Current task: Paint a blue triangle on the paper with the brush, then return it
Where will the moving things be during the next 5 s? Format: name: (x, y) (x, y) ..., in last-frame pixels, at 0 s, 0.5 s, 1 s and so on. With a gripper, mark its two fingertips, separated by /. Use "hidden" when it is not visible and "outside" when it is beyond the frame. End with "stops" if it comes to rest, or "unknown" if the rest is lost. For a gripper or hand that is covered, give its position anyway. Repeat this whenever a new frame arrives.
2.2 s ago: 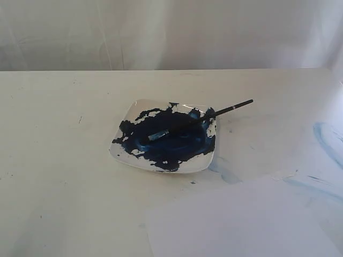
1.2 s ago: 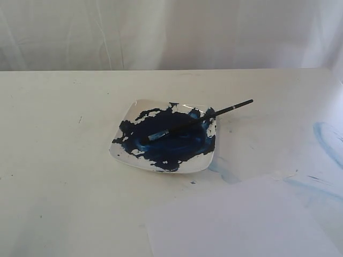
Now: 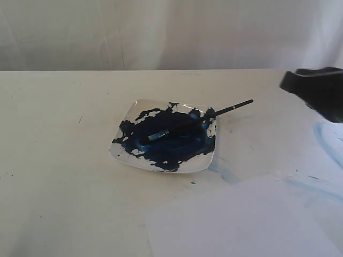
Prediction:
robot's right gripper: (300, 76)/(300, 76) (298, 74)/(298, 74) (241, 98)/(241, 98) (229, 86)/(229, 86) (227, 93)/(232, 109) (227, 101)/(232, 118) (223, 100)/(228, 116) (223, 100)/(228, 116) (222, 97)/(226, 113) (221, 104)/(225, 119) (222, 106)/(224, 115)

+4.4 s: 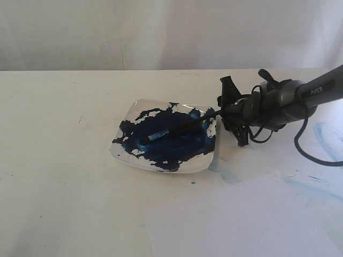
black paintbrush: (197, 121) (197, 121) (197, 121) (193, 113) (194, 79) (204, 53) (194, 43) (184, 60) (179, 68) (178, 62) (183, 65)
robot's right gripper: (221, 103)/(225, 118) (222, 106)/(225, 116) (223, 107)/(224, 113) (223, 100)/(224, 104) (226, 50)/(228, 55) outside/(229, 2) outside (174, 22)/(178, 22) (172, 39)/(175, 39) (172, 25)/(176, 25) (181, 39)/(184, 39)

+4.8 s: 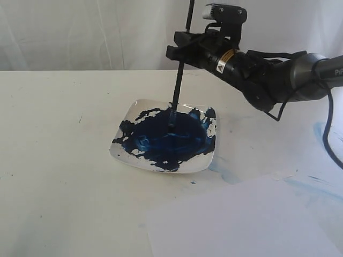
black paintbrush: (181, 65) (185, 65) (188, 65) (190, 60) (188, 38) (185, 17) (231, 44) (303, 88) (286, 72) (290, 75) (283, 90)
robot's right gripper: (177, 37)/(180, 37) (184, 40)/(188, 40) (183, 28)/(187, 27) (185, 37)/(189, 37) outside outside outside (327, 17)/(334, 17) (315, 33)/(321, 33) (293, 5)/(296, 7) (276, 36)/(279, 35)

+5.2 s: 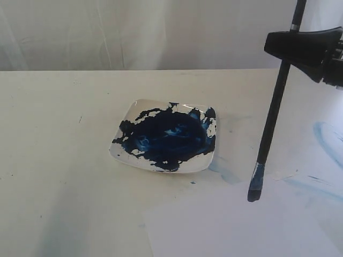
black paintbrush: (278, 95) (276, 94) (271, 93) (247, 92) (241, 94) stops
robot's left gripper: outside (100, 212)/(100, 213) (144, 191)/(144, 192) (156, 224)/(157, 225) (153, 228)/(154, 230) (153, 232)/(154, 233) (153, 229)/(154, 230) (163, 216)/(164, 217) (162, 222)/(163, 223) (160, 223)/(161, 224) (160, 223)/(160, 224)
robot's right gripper: (265, 39)/(268, 38) (261, 41)/(264, 39) (261, 33)/(264, 31) (223, 55)/(226, 52) (219, 60)/(222, 57) stops

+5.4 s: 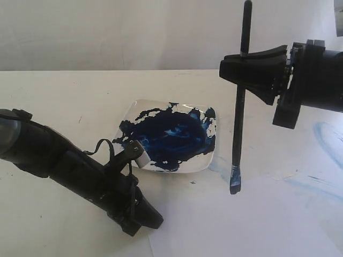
black paintbrush: (241, 98) (244, 118) (223, 122) (217, 132) (210, 142) (210, 142) (212, 143) (215, 143) (224, 140) (243, 131) (253, 114)
robot's right gripper: (218, 67)/(220, 63) (222, 86)/(225, 82) (202, 94)/(205, 89) (189, 112)/(192, 108) (188, 113)/(191, 109) (188, 114)/(191, 109) (189, 115)/(192, 111) (190, 115)/(193, 111) (206, 109)/(210, 106) (234, 97)/(237, 94) (235, 85)/(238, 82)

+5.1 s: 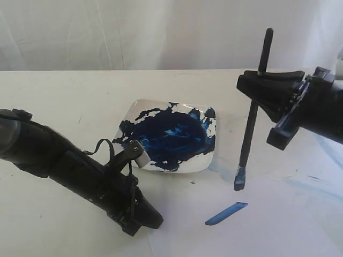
black paintbrush: (253, 110) (283, 96) (297, 109) (267, 117) (239, 123) (233, 130) (231, 133) (231, 134) (231, 134) (228, 136) (229, 141)
robot's right gripper: (237, 80)/(240, 76) (266, 60)/(270, 59) (298, 68)/(303, 69) (254, 77)/(259, 77) (228, 85)/(233, 84) (223, 89)/(228, 88) (221, 96)/(225, 95) (220, 94)/(225, 92) (221, 94)/(226, 93) (219, 96)/(224, 95) (220, 101)/(225, 100)

